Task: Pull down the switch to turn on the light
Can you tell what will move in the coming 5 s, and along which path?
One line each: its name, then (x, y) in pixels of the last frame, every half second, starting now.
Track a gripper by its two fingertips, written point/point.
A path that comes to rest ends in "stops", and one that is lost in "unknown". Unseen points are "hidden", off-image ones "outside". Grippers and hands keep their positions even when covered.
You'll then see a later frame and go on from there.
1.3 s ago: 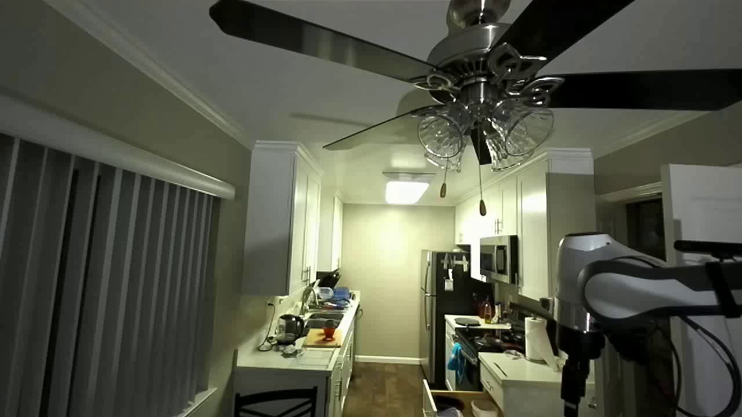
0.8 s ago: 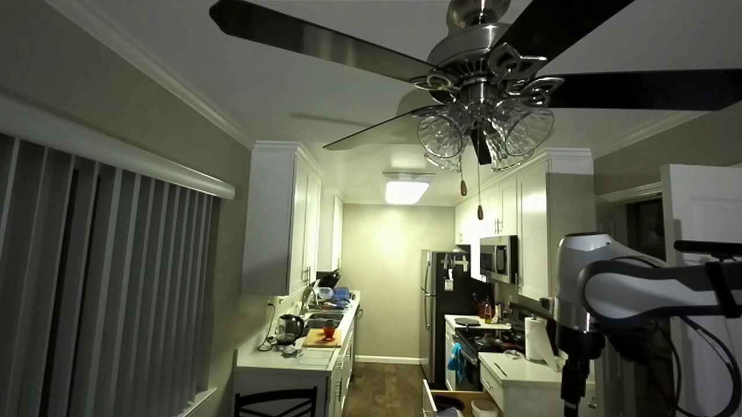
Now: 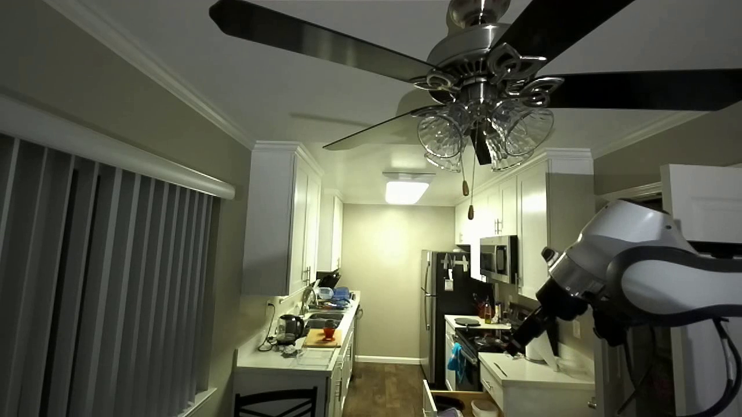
long pull chain with wooden knob: (471, 211) (477, 210) (484, 209) (488, 209) (487, 209) (485, 209) stops
black robot gripper: (510, 356)/(502, 346) (497, 309)/(488, 305) (484, 263)/(474, 263) (476, 230)/(466, 233) (478, 225)/(470, 228) (477, 218)/(470, 220) (468, 204)/(464, 206) (462, 197)/(460, 199) (460, 205)/(461, 207) (460, 211)/(463, 212) (461, 212)/(463, 213)

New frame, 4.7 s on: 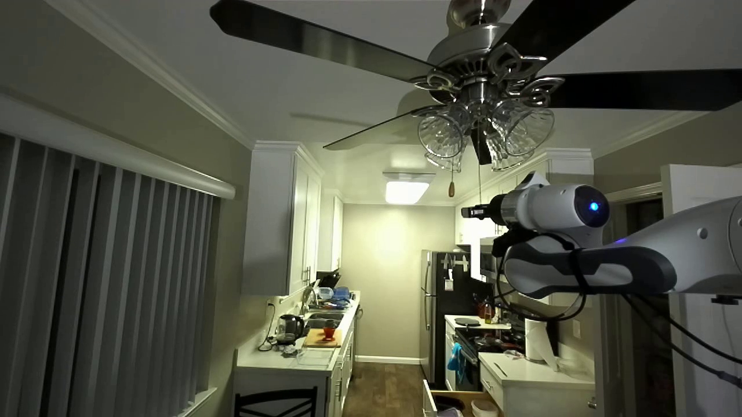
black robot gripper: (461, 212)/(464, 213) (460, 212)/(463, 213) (462, 212)/(464, 213) (464, 212)/(466, 213) (466, 212)/(468, 213) (467, 214)/(470, 215) (468, 217)/(470, 218) (468, 220)/(471, 221) (465, 225)/(473, 226) (463, 231)/(474, 230) (461, 234)/(475, 233)

